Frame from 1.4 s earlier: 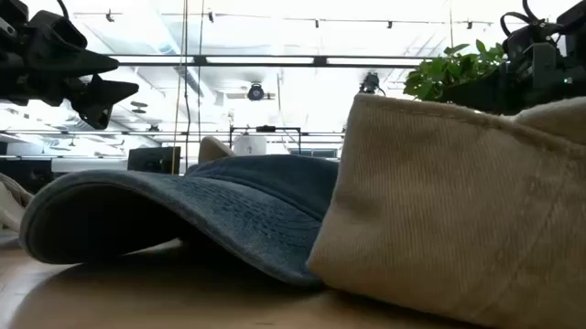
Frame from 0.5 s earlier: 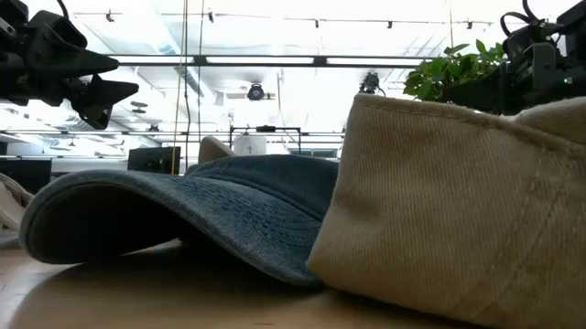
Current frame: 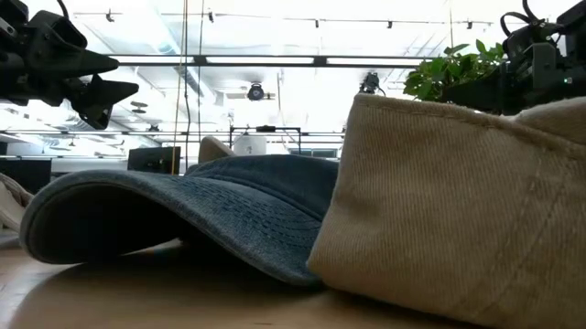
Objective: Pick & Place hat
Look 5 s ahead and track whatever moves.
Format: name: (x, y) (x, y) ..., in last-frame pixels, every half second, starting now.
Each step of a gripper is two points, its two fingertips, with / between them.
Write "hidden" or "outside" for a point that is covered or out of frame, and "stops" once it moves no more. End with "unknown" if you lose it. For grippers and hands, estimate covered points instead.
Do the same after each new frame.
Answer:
robot's right gripper: (442, 94)/(441, 95) (442, 94)/(441, 95) (442, 94)/(441, 95) (442, 88)/(441, 88) (446, 54)/(446, 55) (455, 46)/(455, 47) (452, 15)/(452, 17) outside outside outside outside

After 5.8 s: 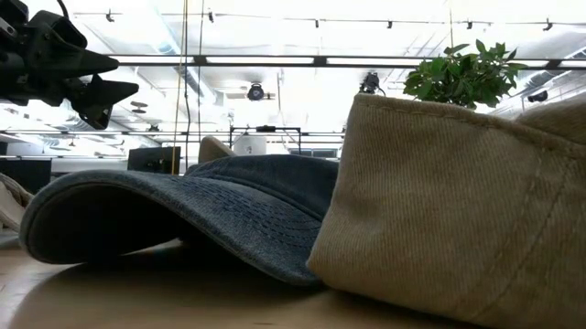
beige visor hat: (273, 187) (273, 187) (273, 187) (273, 187) (273, 187) (283, 162) (298, 93) (307, 83) (316, 116) (332, 141) (344, 148)
robot's right gripper: outside outside (355, 80)/(312, 77) (384, 157)/(337, 145) (359, 201)/(321, 181) (335, 178)/(333, 177) (320, 62)/(320, 62) (315, 33)/(315, 33) (330, 83)/(330, 83) (340, 115)/(340, 115) (338, 132)/(338, 132)

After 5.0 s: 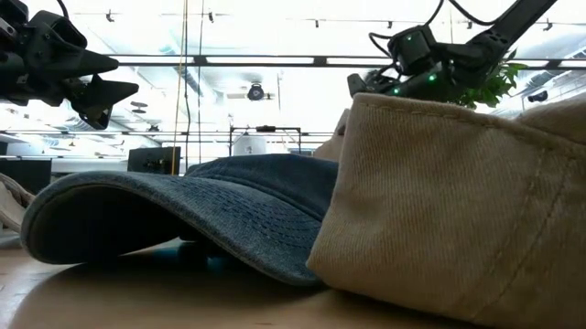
robot's right gripper: (338, 132)/(338, 132) (327, 144)/(328, 145) (333, 158)/(336, 161) (346, 158)/(358, 168) (375, 137)/(394, 149) (362, 147)/(377, 158) (354, 151)/(355, 151) (333, 160)/(333, 160) (341, 188)/(341, 188) (336, 162)/(336, 162) (363, 192)/(363, 192)

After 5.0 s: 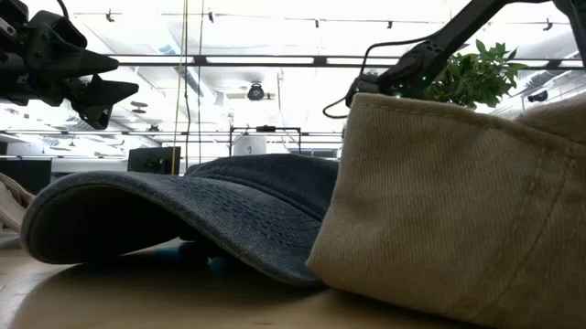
tan twill hat: (472, 210) (472, 210) (472, 210) (472, 210) (472, 210) (472, 210) (472, 210) (472, 210) (473, 189) (477, 135) (472, 90)
robot's right gripper: (363, 192)/(363, 192) (359, 173)/(359, 173) (328, 113)/(328, 113) (334, 62)/(334, 62) (379, 32)/(379, 32) outside outside outside outside outside outside

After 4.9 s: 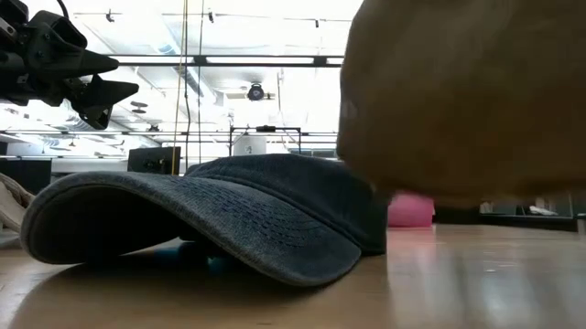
tan twill hat: (481, 91) (438, 83) (395, 75) (370, 87) (359, 112) (348, 138) (347, 151) (348, 161) (350, 171) (358, 181) (361, 185)
robot's right gripper: outside (497, 90)/(497, 91) (424, 71)/(424, 71) (395, 68)/(395, 68) (389, 93)/(389, 93) (370, 111)/(370, 111) (374, 130)/(374, 129) (369, 152)/(369, 151) (362, 155)/(363, 144) (377, 141)/(382, 122) (371, 112)/(375, 115)

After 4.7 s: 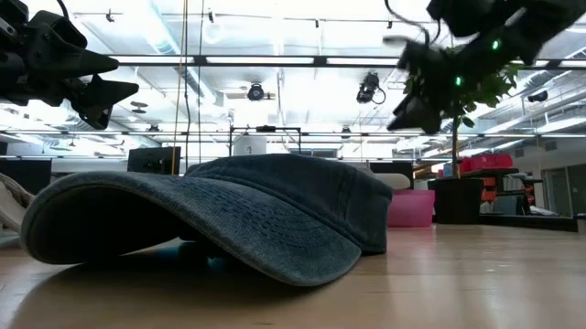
robot's right gripper: (386, 127)/(393, 113) (380, 139)/(382, 141) (367, 171)/(367, 171) (366, 171)/(366, 171) (358, 178)/(358, 178) (349, 176)/(349, 176) (377, 169)/(377, 169) (362, 181)/(362, 181) (356, 177)/(356, 177) (369, 175)/(369, 175) (367, 178)/(367, 178)

